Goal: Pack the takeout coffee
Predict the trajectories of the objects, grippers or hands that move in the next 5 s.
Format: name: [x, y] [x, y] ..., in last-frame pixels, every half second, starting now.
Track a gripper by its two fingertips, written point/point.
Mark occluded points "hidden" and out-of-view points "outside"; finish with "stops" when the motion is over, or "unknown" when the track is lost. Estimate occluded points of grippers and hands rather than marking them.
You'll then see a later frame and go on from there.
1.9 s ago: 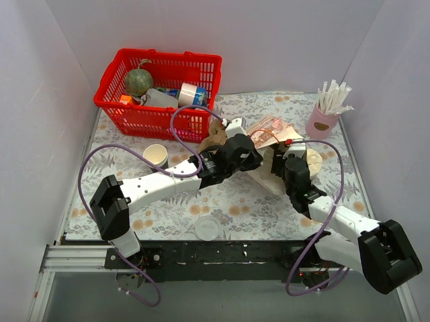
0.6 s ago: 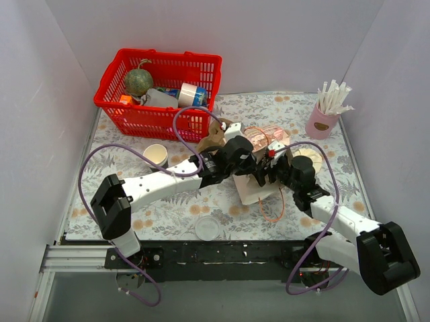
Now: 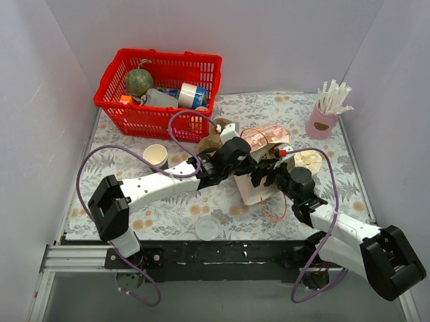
printed paper bag with orange handles: [265, 161] [265, 158] [257, 156] [260, 156] [263, 159] [260, 162] [258, 164] [257, 163] [260, 159] [265, 142] [273, 126]
robot's left gripper: [256, 164]/[257, 164] [256, 165]/[257, 165] [255, 166]/[256, 166] [257, 168]/[258, 167] [260, 168]/[261, 168] [255, 165]/[282, 170] [252, 162]/[274, 175] [251, 167]/[265, 177] [251, 160]/[252, 161] [249, 149]/[250, 149] [260, 143]/[261, 143]
robot's right gripper: [246, 168]/[262, 160] [252, 171]/[267, 174] [249, 162]/[260, 173] [252, 161]/[260, 173] [264, 156]/[275, 170] [269, 152]/[281, 166] [270, 153]/[282, 166] [274, 149]/[284, 162] [270, 155]/[282, 162] [268, 159]/[280, 164] [274, 141]/[281, 152]

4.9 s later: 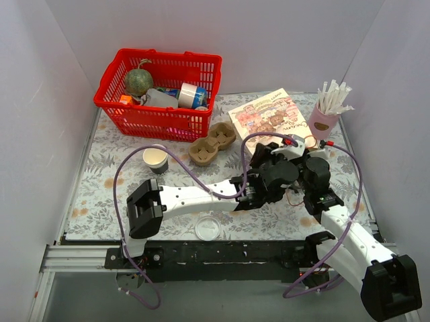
printed paper bag with orange handles: [272, 127] [275, 120] [276, 117] [269, 123] [270, 122] [276, 116] [283, 110] [283, 114] [283, 117] [283, 125] [276, 137]
robot's left gripper: [259, 144]/[260, 144] [262, 139]/[263, 139] [275, 135]/[276, 135] [275, 147]/[276, 148] [274, 149]/[275, 149] [282, 141]/[283, 142] [283, 140]/[284, 140] [282, 141]/[283, 141] [280, 142]/[281, 143] [266, 139]/[268, 139] [256, 150]/[257, 150]
robot's right gripper: [271, 145]/[280, 156] [277, 130]/[281, 142] [273, 120]/[276, 133] [269, 125]/[273, 137] [264, 129]/[268, 143] [272, 124]/[272, 136] [278, 120]/[277, 130] [278, 121]/[278, 132] [279, 124]/[279, 130] [283, 136]/[286, 143] [285, 137]/[292, 143]

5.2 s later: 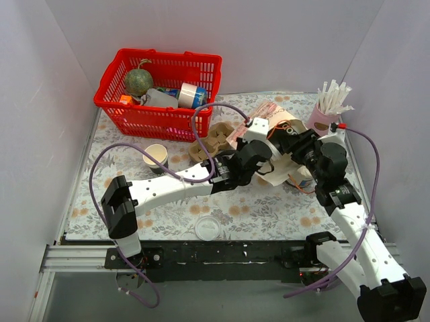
printed paper bag with orange handles: [271, 140] [267, 142] [265, 144] [267, 143] [262, 139] [259, 136] stops
black coffee cup with white lid: [279, 142] [279, 142] [280, 141] [283, 135] [285, 120] [280, 121] [278, 122] [276, 122] [274, 122] [265, 110] [257, 102]
brown cardboard cup holder insert: hidden hidden [259, 151] [268, 154] hidden hidden hidden hidden hidden hidden hidden
robot's left gripper: [251, 148]/[252, 148] [251, 150]/[252, 150] [244, 150]/[253, 151] [238, 144]/[263, 151] [254, 131]/[276, 144] [251, 118]/[268, 134] [261, 127]/[268, 141] [261, 130]/[263, 134] [261, 133]/[262, 134] [252, 122]/[254, 123] [247, 112]/[249, 111]
robot's right gripper: [281, 136]/[289, 142] [279, 134]/[288, 138] [280, 138]/[289, 142] [285, 133]/[293, 137] [289, 114]/[292, 121] [286, 115]/[285, 121] [283, 115]/[282, 122] [282, 116]/[280, 122] [281, 115]/[279, 126] [283, 112]/[281, 124] [283, 109]/[292, 105]

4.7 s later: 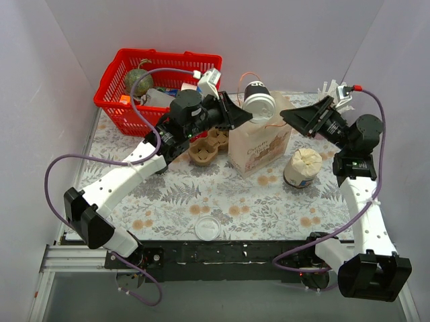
printed paper bag with orange handles: [260, 135] [260, 135] [260, 136] [260, 136] [261, 136] [261, 136] [261, 136] [260, 142] [267, 158] [265, 168] [264, 167]
black coffee cup with white lid: [258, 102] [256, 103] [257, 102] [258, 101] [259, 101] [275, 99] [288, 98] [289, 99] [287, 100] stops
brown cardboard cup holder insert: hidden hidden hidden hidden hidden hidden hidden hidden [270, 164] [267, 174] [264, 173]
robot's left gripper: [249, 115]/[251, 115] [248, 114]/[250, 113] [250, 115]/[251, 114] [249, 114]/[251, 113] [237, 113]/[258, 110] [221, 92]/[243, 95] [243, 108]/[248, 110] [243, 116]/[244, 116] [239, 137]/[240, 136] [241, 152]/[242, 151] [232, 155]/[259, 148]
robot's right gripper: [282, 111]/[285, 116] [275, 105]/[285, 99] [264, 105]/[274, 103] [265, 105]/[270, 105] [271, 103]/[275, 103] [287, 102]/[290, 103] [301, 103]/[303, 104] [300, 103]/[303, 104] [298, 105]/[301, 106] [296, 106]/[299, 106] [295, 107]/[297, 108]

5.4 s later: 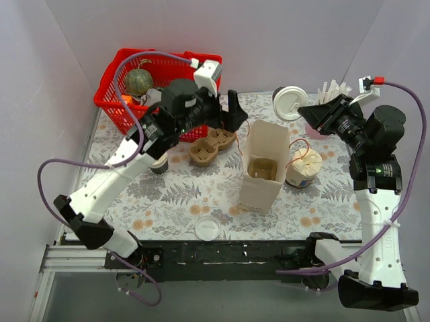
printed paper bag with orange handles: [264, 167] [265, 168] [262, 159] [261, 153] [269, 158] stops
black coffee cup with white lid: [290, 103] [311, 104] [302, 104] [293, 101] [284, 92] [267, 118] [263, 131] [257, 139] [256, 148] hidden [263, 132]
brown cardboard cup holder insert: [262, 172] [263, 172] [261, 164] [260, 158] [262, 160] [262, 160] [262, 160] [262, 160] [262, 160] hidden hidden
robot's left gripper: [224, 109]/[250, 117] [249, 122]/[264, 137] [249, 125]/[250, 125] [234, 126]/[235, 126] [229, 128]/[255, 120] [198, 129]/[224, 120] [205, 129]/[231, 123] [207, 130]/[234, 125] [214, 132]/[240, 127] [224, 133]/[249, 130] [226, 126]/[252, 125]
robot's right gripper: [301, 107]/[304, 108] [321, 110]/[324, 111] [317, 112]/[321, 113] [302, 104]/[305, 105] [293, 96]/[296, 97] [276, 122]/[279, 123] [271, 132]/[275, 134] [265, 138]/[268, 140] [263, 148]/[266, 150] [266, 151]/[269, 153] [268, 147]/[271, 149]

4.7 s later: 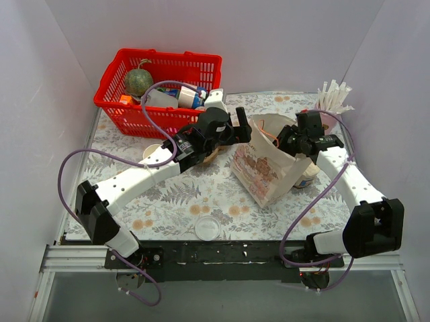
black coffee cup with white lid: hidden [263, 132] [267, 116] [267, 116] [267, 117] [267, 117] [261, 114] [260, 113] [257, 117] [258, 120] [259, 121]
robot's left gripper: [225, 131]/[251, 129] [222, 125]/[247, 125] [229, 82]/[254, 86] [250, 111]/[265, 117] [257, 113]/[258, 113] [256, 114]/[258, 114] [248, 109]/[249, 109] [248, 106]/[250, 106] [248, 110]/[249, 109] [248, 113]/[249, 112] [249, 114]/[250, 114]
robot's right gripper: [265, 152]/[268, 154] [272, 134]/[275, 136] [276, 119]/[280, 121] [274, 119]/[277, 121] [276, 122]/[278, 124] [271, 120]/[281, 125] [274, 125]/[293, 116] [273, 136]/[276, 107] [275, 138]/[272, 117] [268, 136]/[264, 121] [267, 134]/[264, 122]

